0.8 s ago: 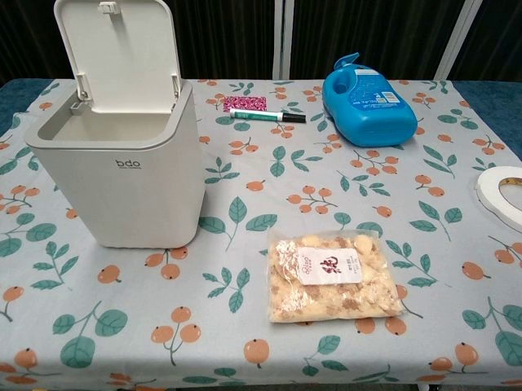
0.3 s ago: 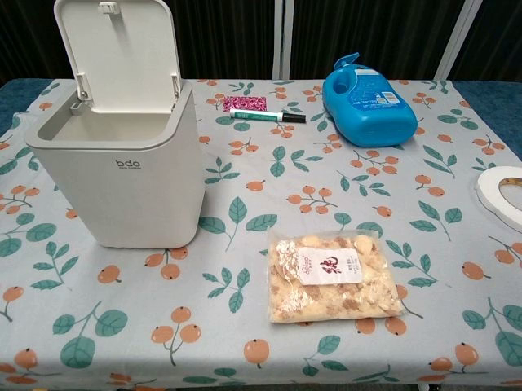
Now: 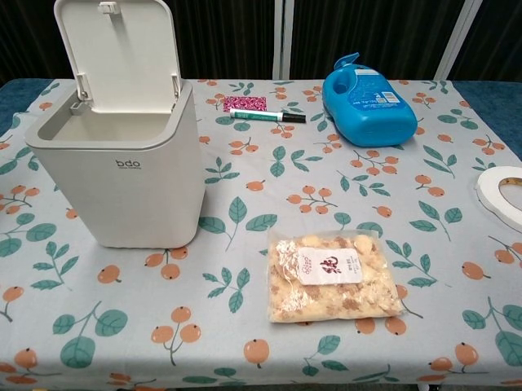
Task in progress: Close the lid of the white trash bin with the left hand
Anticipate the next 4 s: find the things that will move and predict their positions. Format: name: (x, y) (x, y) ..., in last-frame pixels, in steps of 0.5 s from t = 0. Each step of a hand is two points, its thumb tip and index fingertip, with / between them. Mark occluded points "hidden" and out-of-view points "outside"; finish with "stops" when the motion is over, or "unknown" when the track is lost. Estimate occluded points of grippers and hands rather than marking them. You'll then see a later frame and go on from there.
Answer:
white trash bin lid: (122, 54) (122, 54) (118, 54) (111, 63) (107, 85) (109, 105) (113, 112) stops
left black robot hand: outside outside (0, 116)/(72, 36) (0, 138)/(75, 44) (2, 172)/(78, 69) (7, 206)/(82, 105) (11, 218)/(81, 120) (6, 210)/(73, 116) outside

